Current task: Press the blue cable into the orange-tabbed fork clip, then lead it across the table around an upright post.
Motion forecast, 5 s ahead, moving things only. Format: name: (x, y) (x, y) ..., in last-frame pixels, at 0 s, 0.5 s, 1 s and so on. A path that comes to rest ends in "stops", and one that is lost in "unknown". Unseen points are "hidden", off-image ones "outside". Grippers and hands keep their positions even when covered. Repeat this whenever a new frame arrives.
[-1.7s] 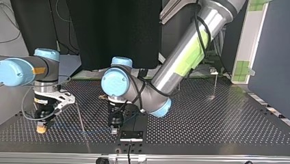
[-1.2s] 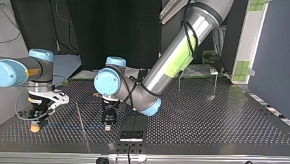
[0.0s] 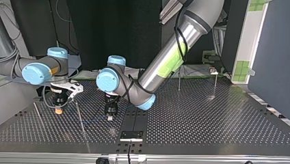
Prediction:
robot's left gripper: (110, 120) (113, 120) (117, 120) (117, 120) (118, 120) (117, 119) (118, 118) (121, 113) (127, 105) (128, 102) (127, 105)
robot's right gripper: (61, 109) (68, 101) (69, 98) (73, 94) (77, 90) (79, 88) (82, 82) (83, 78) (84, 75) (84, 72) (83, 67)

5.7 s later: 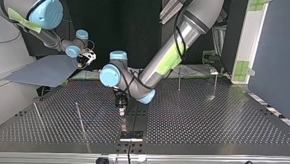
blue cable: (94, 119) (93, 118) (92, 115) (94, 112) (96, 109) (97, 106) (97, 105) (98, 103) (97, 98) (97, 92) (99, 87)
robot's left gripper: (122, 111) (120, 112) (121, 108) (124, 101) (128, 94) (132, 83) (129, 85) (133, 84) (131, 79) (135, 66) (146, 63)

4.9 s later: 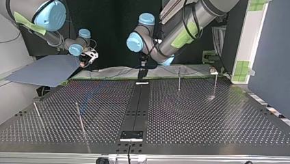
blue cable: (98, 88) (104, 82) (108, 80) (111, 79) stops
robot's left gripper: (143, 63) (162, 64) (177, 62) (182, 64) (188, 70) (189, 70) (197, 73) (200, 71) (194, 72) (193, 74) (191, 76)

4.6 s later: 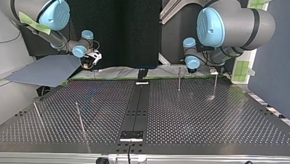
robot's left gripper: (193, 74) (190, 76) (190, 76) (190, 76) (187, 75) (185, 73) (185, 73) (186, 73) (187, 70) (187, 64) (187, 69)

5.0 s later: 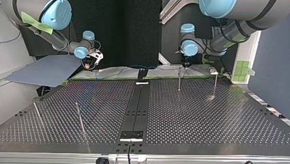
blue cable: (110, 75) (110, 73) (110, 72) (110, 73) (110, 71) (111, 69) (111, 69) (111, 70) (110, 72) stops
robot's left gripper: (187, 69) (189, 71) (189, 72) (189, 72) (189, 71) (190, 73) (189, 77) (190, 78) (190, 77) (187, 72) (187, 71)

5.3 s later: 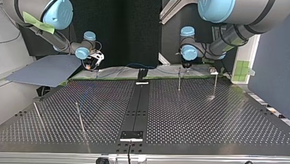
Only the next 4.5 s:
robot's left gripper: (187, 70) (185, 66) (182, 68) (181, 67) (181, 62) (180, 56) (180, 53) (182, 48) (183, 38) (180, 46)

